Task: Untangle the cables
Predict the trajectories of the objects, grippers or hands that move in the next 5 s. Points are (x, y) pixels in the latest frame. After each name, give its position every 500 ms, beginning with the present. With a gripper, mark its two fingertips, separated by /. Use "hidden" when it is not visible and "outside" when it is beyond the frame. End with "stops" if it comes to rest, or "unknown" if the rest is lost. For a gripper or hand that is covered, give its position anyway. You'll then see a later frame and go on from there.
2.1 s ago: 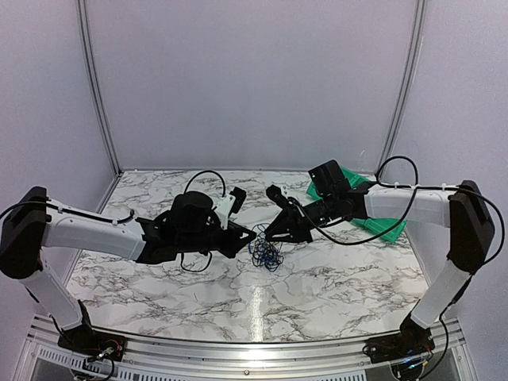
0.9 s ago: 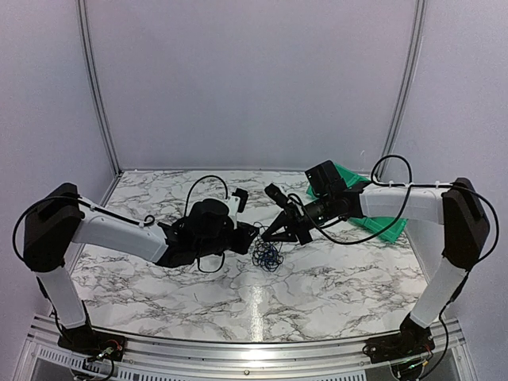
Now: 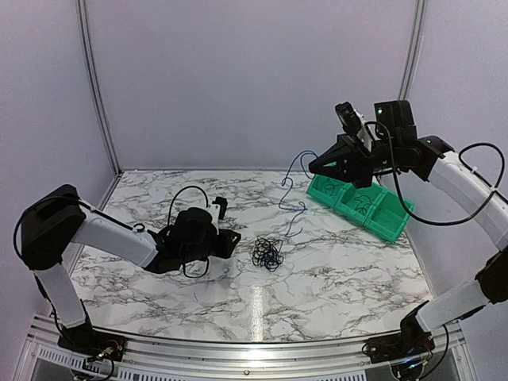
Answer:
blue cable: (294, 191) (322, 177) (343, 168) (363, 173) (368, 175) (364, 172) (341, 168) (333, 175) (329, 186) stops
robot's left gripper: (234, 236)/(240, 237) (225, 167)/(244, 169) (210, 187)/(229, 191) (209, 186)/(228, 190) (209, 186)/(228, 190) (209, 186)/(228, 190) (208, 186)/(228, 190) (208, 186)/(227, 190) (208, 185)/(227, 190) (211, 190)/(230, 195) (242, 231)/(252, 234)
robot's right gripper: (311, 168)/(311, 167) (326, 159)/(326, 159) (358, 151)/(359, 150) (376, 156)/(376, 156) (377, 157)/(378, 157) (375, 152)/(376, 152) (352, 141)/(352, 140) (340, 177)/(341, 177) (326, 177)/(331, 176) (321, 149)/(329, 142) (301, 225)/(303, 220)

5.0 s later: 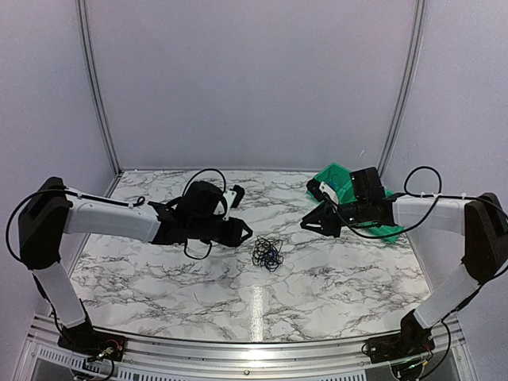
black cable: (268, 254) (268, 254) (268, 254) (268, 254) (267, 254) (263, 252) (258, 246) (231, 211) (183, 179) (210, 198) (234, 214)
long black cable: (268, 253) (268, 253) (268, 253) (268, 253) (267, 253) (263, 252) (262, 250) (260, 247) (258, 248) (262, 247) (264, 247)
black cable: (268, 253) (268, 253) (268, 253) (268, 253) (267, 253) (263, 252) (262, 251) (260, 248) (257, 249) (261, 249) (263, 248)
robot's left gripper: (242, 231)/(252, 234) (259, 259)/(267, 260) (267, 256)/(275, 258) (270, 258)/(271, 259) (267, 255)/(267, 255) (256, 257)/(256, 257) (249, 240)/(249, 240) (176, 126)/(176, 126) (182, 163)/(182, 163) (203, 182)/(203, 182) (223, 194)/(223, 194)
robot's right gripper: (301, 225)/(303, 220) (281, 245)/(283, 237) (282, 240)/(283, 232) (288, 234)/(290, 227) (284, 241)/(287, 230) (264, 252)/(268, 242) (262, 258)/(263, 256) (260, 256)/(260, 255) (261, 255)/(261, 254) (270, 249)/(272, 245) (273, 234)/(277, 222)

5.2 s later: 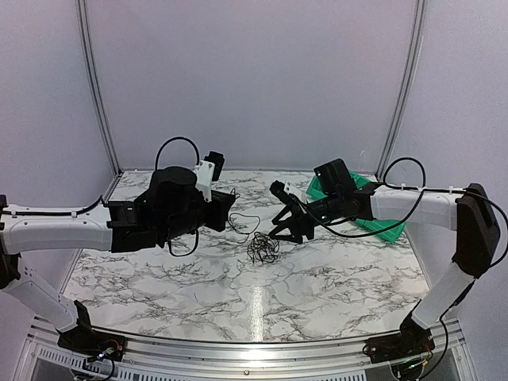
black cable: (242, 219) (253, 220) (262, 218) (267, 216) (275, 210) (276, 213) (277, 216) (280, 216) (281, 215) (282, 207) (289, 181)
robot's left gripper: (233, 199)/(234, 199) (251, 201)/(251, 201) (259, 198)/(259, 198) (260, 200)/(260, 200) (253, 212)/(253, 212) (204, 217)/(210, 217) (201, 214)/(209, 214) (230, 221)/(246, 225) (251, 236)/(260, 239) (249, 229)/(249, 229) (260, 214)/(260, 214)
robot's right gripper: (271, 235)/(274, 222) (270, 233)/(272, 225) (271, 233)/(274, 228) (276, 226)/(276, 225) (293, 208)/(293, 208) (303, 201)/(303, 201) (303, 203)/(303, 203) (301, 204)/(301, 203) (301, 204)/(301, 203) (302, 204)/(302, 203) (317, 154)/(317, 153)

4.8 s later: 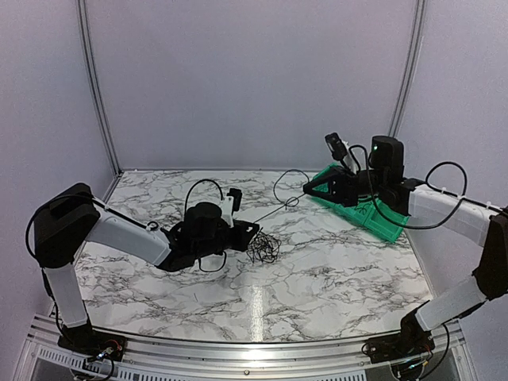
black cable: (283, 198) (295, 161) (329, 123) (351, 133) (375, 141) (389, 178) (396, 204) (388, 216) stops
robot's left gripper: (255, 229)/(255, 229) (263, 206)/(263, 206) (226, 247)/(228, 247) (214, 244)/(220, 245) (214, 161)/(231, 159) (204, 184)/(224, 190) (201, 178)/(221, 185) (201, 178)/(221, 185) (201, 178)/(221, 185) (202, 188)/(232, 197) (235, 218)/(250, 221)
robot's right gripper: (306, 188)/(305, 188) (326, 138)/(326, 138) (354, 100)/(353, 100) (379, 98)/(378, 97) (396, 122)/(396, 122) (409, 148)/(410, 148) (411, 176)/(411, 176) (395, 207)/(395, 207) (392, 198)/(402, 197) (366, 175)/(373, 171) (287, 231)/(290, 223)

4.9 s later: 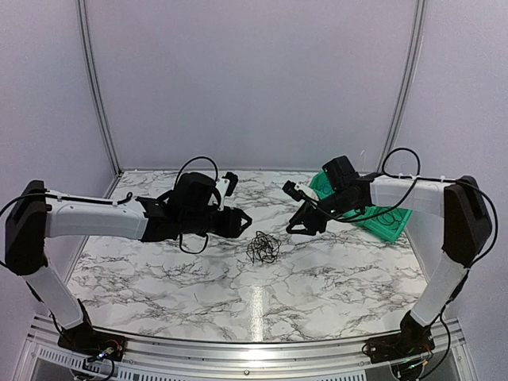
long black cable: (264, 247) (264, 247) (265, 248) (267, 246) (272, 240) (299, 190) (325, 140) (360, 111) (368, 97) (420, 109) (375, 164)
black cable: (263, 248) (263, 248) (264, 249) (265, 253) (272, 255) (274, 253) (276, 252) (276, 252) (250, 251) (245, 249) (245, 248)
robot's left gripper: (235, 218)/(250, 221) (235, 238)/(253, 235) (245, 241)/(260, 239) (254, 232)/(270, 238) (268, 240)/(271, 242) (274, 232)/(276, 233) (270, 236)/(272, 237) (267, 236)/(267, 237) (242, 232)/(243, 232) (232, 235)/(234, 235) (228, 226)/(234, 225)
robot's right gripper: (287, 231)/(290, 223) (276, 241)/(280, 234) (276, 240)/(277, 240) (274, 229)/(274, 229) (275, 207)/(275, 207) (327, 76)/(326, 76) (347, 72)/(347, 72) (424, 27)/(424, 26) (449, 10)/(449, 10) outside (413, 105)/(413, 105)

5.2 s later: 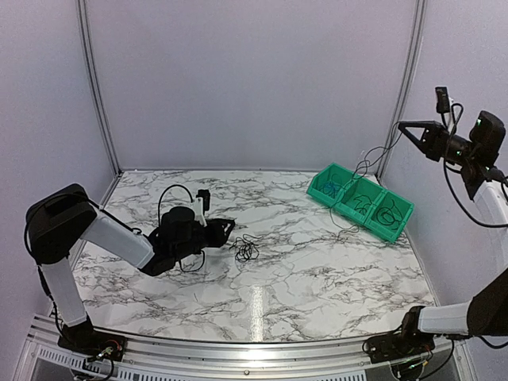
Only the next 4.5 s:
long black cable: (356, 184) (368, 156) (389, 120) (382, 140) (369, 173) (361, 193) (363, 196) (361, 198) (359, 200) (359, 202)
robot's left gripper: (226, 223)/(233, 223) (225, 222)/(233, 221) (224, 237)/(232, 237) (224, 240)/(232, 240) (225, 246)/(233, 246) (217, 158)/(236, 157) (194, 189)/(214, 192) (197, 188)/(216, 193) stops
robot's right gripper: (399, 125)/(399, 125) (395, 115)/(395, 115) (420, 59)/(420, 59) (402, 106)/(402, 106) (385, 137)/(385, 138) (381, 164)/(381, 164) (392, 168)/(393, 168) (372, 175)/(373, 175) (365, 182)/(366, 182) (368, 189)/(368, 189)

